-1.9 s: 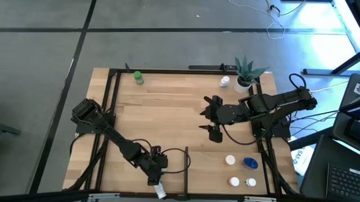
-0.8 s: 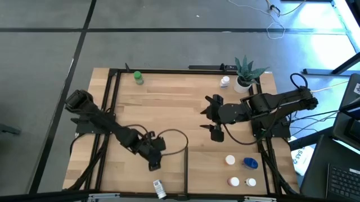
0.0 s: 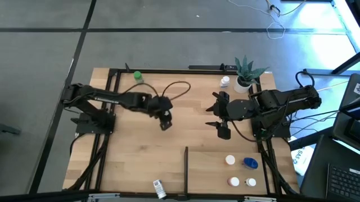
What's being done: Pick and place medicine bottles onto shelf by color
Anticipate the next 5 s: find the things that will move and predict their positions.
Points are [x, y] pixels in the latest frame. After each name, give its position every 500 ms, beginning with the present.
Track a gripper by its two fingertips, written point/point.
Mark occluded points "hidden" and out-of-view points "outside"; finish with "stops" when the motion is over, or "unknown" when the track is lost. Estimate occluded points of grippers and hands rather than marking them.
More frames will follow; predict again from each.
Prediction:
robot's left gripper: [169, 113]/[172, 119] [181, 113]/[184, 118] [181, 117]/[184, 122] [181, 117]/[184, 123] [181, 117]/[184, 123] [181, 117]/[184, 122] [181, 118]/[184, 124] [181, 115]/[185, 122] [176, 115]/[179, 125] [169, 143]/[165, 154] [164, 164]/[157, 174]

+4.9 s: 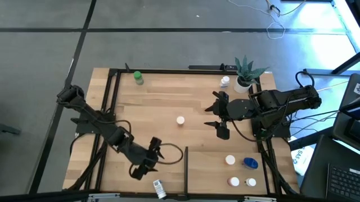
robot's left gripper: [164, 160]/[158, 171] [161, 175]/[154, 185] [161, 178]/[154, 187] [161, 180]/[153, 188] [161, 181]/[153, 189] [161, 181]/[153, 189] [163, 180]/[154, 187] [162, 181]/[154, 188] [162, 182]/[153, 189] [162, 181]/[154, 189] [165, 184]/[157, 193]
robot's right gripper: [204, 123]/[205, 111] [204, 123]/[205, 111] [204, 123]/[205, 111] [204, 124]/[205, 111] [207, 132]/[205, 119] [209, 136]/[206, 124] stops

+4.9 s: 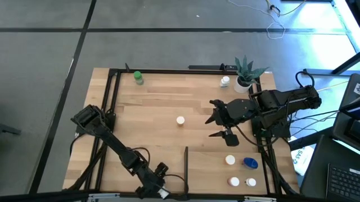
white labeled medicine bottle: [160, 190] [160, 190] [160, 190] [161, 188] [160, 179] [160, 165] [165, 153] [170, 140] [174, 130] [177, 124] [179, 120]
robot's left gripper: [164, 184]/[157, 193] [164, 183]/[157, 193] [164, 183]/[157, 192] [164, 183]/[159, 189] [161, 179]/[158, 185] [160, 158]/[160, 165] [165, 139]/[166, 146] [171, 135]/[172, 142] [176, 126]/[177, 134] [179, 119]/[180, 126] [179, 118]/[180, 125]
robot's right gripper: [209, 136]/[206, 124] [209, 136]/[206, 124] [209, 136]/[206, 124] [209, 136]/[206, 124] [209, 136]/[206, 124] [209, 136]/[206, 124] [209, 136]/[206, 124] [209, 136]/[205, 124] [199, 131]/[198, 118] [187, 125]/[187, 113] [185, 124]/[184, 111]

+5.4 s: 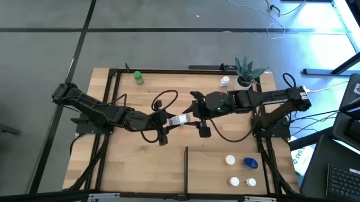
white labeled medicine bottle: [179, 120] [179, 120] [180, 120] [180, 120] [182, 120] [183, 120] [190, 124] [201, 132] [210, 143] [214, 153] hidden
robot's left gripper: [179, 118]/[180, 125] [179, 118]/[181, 125] [180, 116]/[181, 125] [181, 117]/[182, 126] [181, 118]/[182, 126] [181, 119]/[182, 127] [176, 117]/[177, 126] [173, 120]/[174, 129] stops
robot's right gripper: [184, 124]/[183, 114] [184, 124]/[183, 115] [184, 123]/[183, 115] [185, 124]/[184, 115] [185, 124]/[184, 116] [186, 124]/[185, 116] [190, 125]/[190, 117] [204, 135]/[203, 127] [216, 149]/[216, 142] [217, 158]/[218, 150] [215, 160]/[217, 153]

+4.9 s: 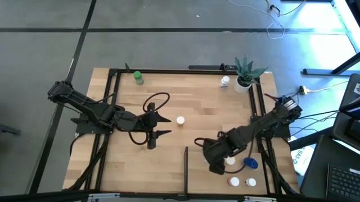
robot's left gripper: [172, 122]/[172, 131] [172, 122]/[172, 131] [172, 122]/[172, 131] [172, 127]/[171, 136] [171, 133]/[169, 142] [171, 133]/[169, 142] [171, 133]/[169, 142] [171, 133]/[169, 142] [170, 134]/[168, 142] [169, 132]/[168, 141] [164, 114]/[165, 121]
robot's right gripper: [214, 160]/[216, 153] [215, 160]/[217, 153] [216, 160]/[217, 153] [216, 161]/[216, 153] [215, 161]/[216, 153] [216, 163]/[216, 154] [215, 164]/[216, 154] [215, 164]/[215, 154] [213, 166]/[213, 155] [203, 150]/[204, 139] [201, 125]/[202, 114]

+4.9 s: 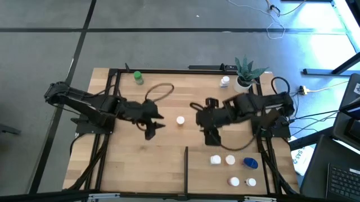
robot's left gripper: [165, 119]/[166, 126] [155, 88]/[159, 93] [136, 72]/[142, 73] [131, 73]/[137, 74] [132, 73]/[138, 74] [134, 74]/[140, 76] [142, 82]/[143, 88] [145, 85]/[143, 92] [140, 81]/[139, 87] stops
robot's right gripper: [200, 131]/[201, 120] [196, 110]/[197, 101] [194, 99]/[193, 90] [187, 96]/[186, 88] [192, 113]/[188, 106] [187, 117]/[182, 109] [187, 117]/[182, 109] [187, 116]/[182, 109] [185, 114]/[181, 106] stops

